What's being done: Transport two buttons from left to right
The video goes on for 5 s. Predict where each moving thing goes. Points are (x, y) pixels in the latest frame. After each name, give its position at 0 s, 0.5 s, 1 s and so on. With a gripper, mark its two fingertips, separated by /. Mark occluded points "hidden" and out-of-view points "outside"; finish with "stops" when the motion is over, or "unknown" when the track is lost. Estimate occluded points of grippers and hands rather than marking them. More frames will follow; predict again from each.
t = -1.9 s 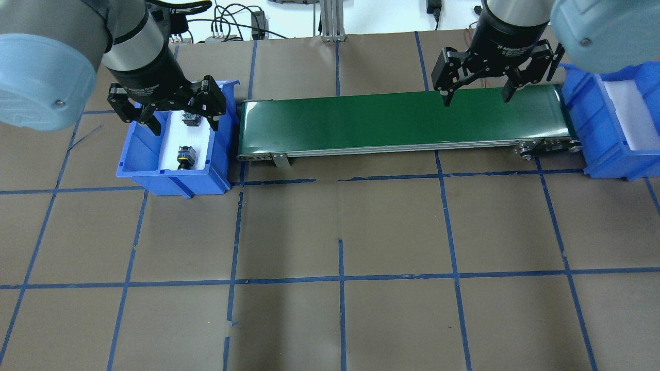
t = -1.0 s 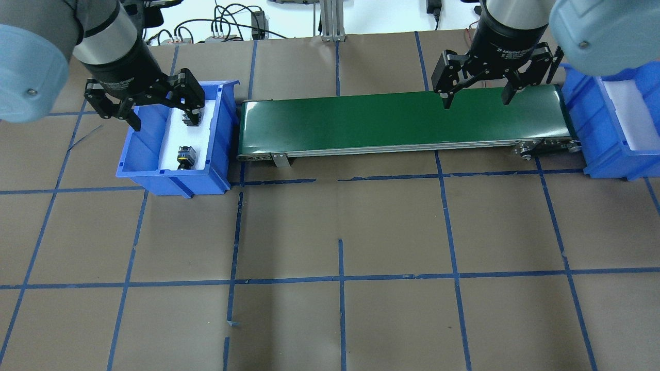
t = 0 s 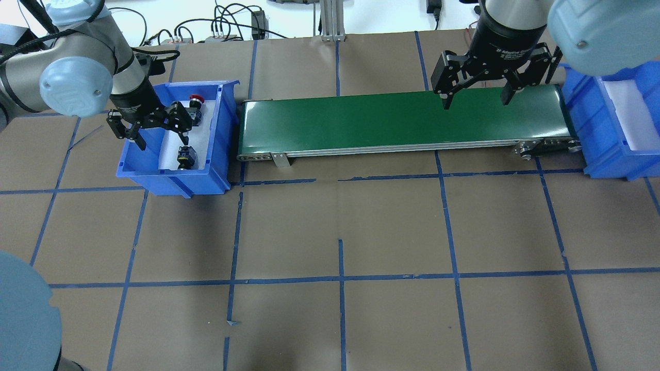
yellow push button: (186, 158) (186, 158) (186, 158) (182, 156) (169, 126) (237, 112) (270, 119) (282, 127) (286, 126) (291, 125) (296, 125)
robot's left gripper: (146, 147)/(185, 142) (165, 156)/(200, 152) (173, 163)/(202, 160) (179, 155)/(191, 154) (163, 121)/(178, 120) (231, 100)/(245, 98) (272, 119)/(285, 118) (274, 126)/(291, 125) (252, 109)/(289, 107) (190, 92)/(228, 90) (165, 91)/(200, 88)

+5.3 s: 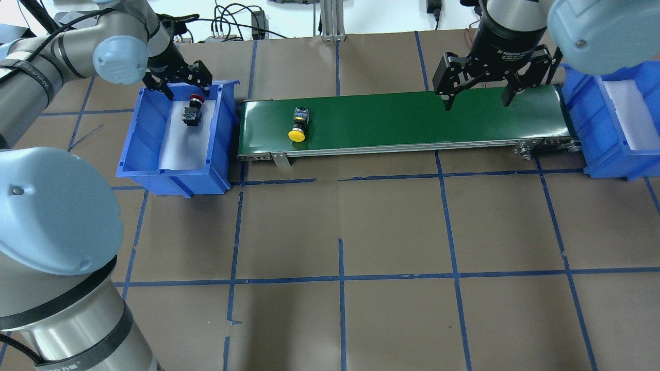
yellow push button: (299, 125) (304, 125) (309, 125) (314, 124) (319, 124) (324, 124) (328, 123) (333, 123) (337, 123) (342, 123) (347, 123)
red push button: (193, 110) (193, 110) (193, 110) (189, 102) (171, 86) (207, 89) (237, 105) (253, 116) (257, 117) (262, 117) (267, 117)
robot's left gripper: (173, 97)/(206, 94) (181, 111)/(212, 108) (182, 115)/(207, 113) (183, 106)/(197, 105) (161, 87)/(178, 86) (195, 93)/(213, 92) (238, 110)/(254, 110) (248, 121)/(263, 122) (240, 118)/(265, 119) (200, 102)/(246, 103) (172, 130)/(222, 131)

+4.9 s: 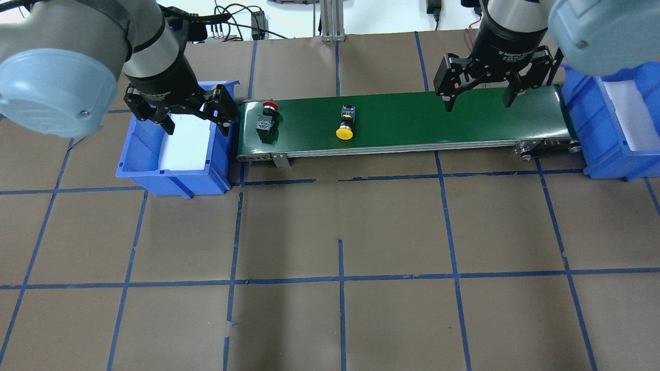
yellow push button: (346, 123) (351, 122) (356, 122) (361, 121) (366, 121) (371, 120) (376, 120) (381, 120) (385, 120) (391, 120) (396, 119)
red push button: (266, 117) (271, 117) (275, 117) (280, 117) (285, 117) (290, 117) (295, 117) (300, 116) (305, 116) (309, 116) (315, 115)
robot's left gripper: (175, 130)/(225, 130) (163, 127)/(215, 127) (162, 132)/(213, 132) stops

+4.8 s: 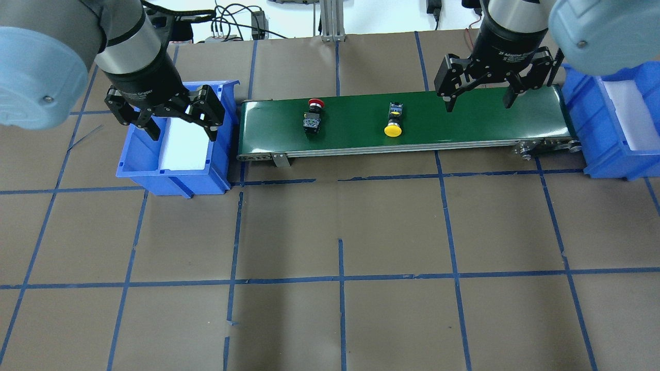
yellow push button: (394, 120) (399, 118) (405, 118) (410, 118) (415, 118) (421, 118) (426, 117) (433, 117) (461, 106) (529, 87) (626, 87)
red push button: (312, 115) (318, 115) (323, 114) (329, 114) (334, 114) (339, 114) (345, 113) (350, 113) (356, 113) (361, 112) (366, 112)
robot's right gripper: (450, 108)/(503, 105) (451, 103)/(504, 100) (448, 95)/(499, 91) (447, 97)/(497, 93) (448, 88)/(496, 85) (436, 87)/(477, 86) (417, 106)/(455, 107) (421, 113)/(450, 115) (440, 103)/(454, 104) (522, 80)/(537, 78) (621, 80)/(635, 77)

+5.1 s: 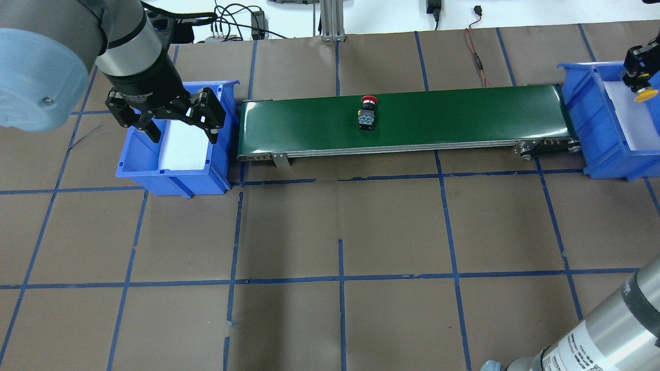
yellow push button: (640, 87) (637, 93) (633, 107) (633, 109) (629, 108) (629, 108) (629, 108) (629, 108) (629, 108) hidden hidden
red push button: (367, 112) (373, 112) (378, 111) (383, 111) (388, 111) (393, 111) (398, 110) (403, 110) (409, 110) (414, 110) (420, 109)
robot's right gripper: (628, 80)/(642, 77) (627, 87)/(641, 85) (624, 105)/(636, 103) (626, 105)/(640, 104) (634, 87)/outside (618, 55)/(656, 48) (541, 51)/(580, 41) (476, 80)/(515, 68) (438, 106)/(477, 99) (419, 104)/(458, 100) (414, 107)/(452, 104)

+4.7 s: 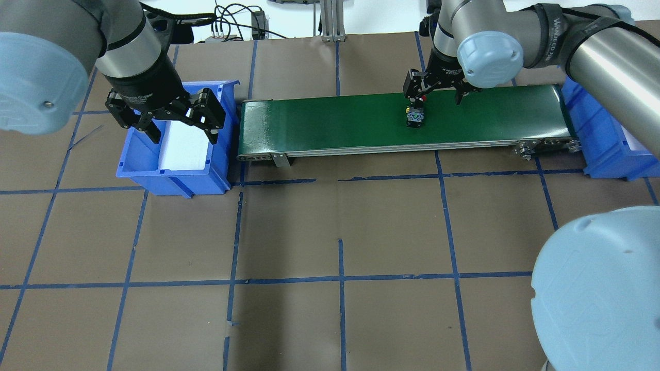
red push button: (416, 109) (422, 109) (427, 109) (432, 108) (440, 95) (514, 78) (597, 59) (627, 68) (629, 86) (621, 97) (618, 104)
robot's right gripper: (417, 105)/(456, 101) (413, 108)/(451, 106) (412, 114)/(448, 112) (418, 119)/(442, 118) (429, 106)/(445, 105) (484, 80)/(502, 79) (599, 67)/(617, 64) (630, 81)/(647, 77) (626, 101)/(642, 98) (620, 108)/(636, 105) (623, 97)/(654, 90)

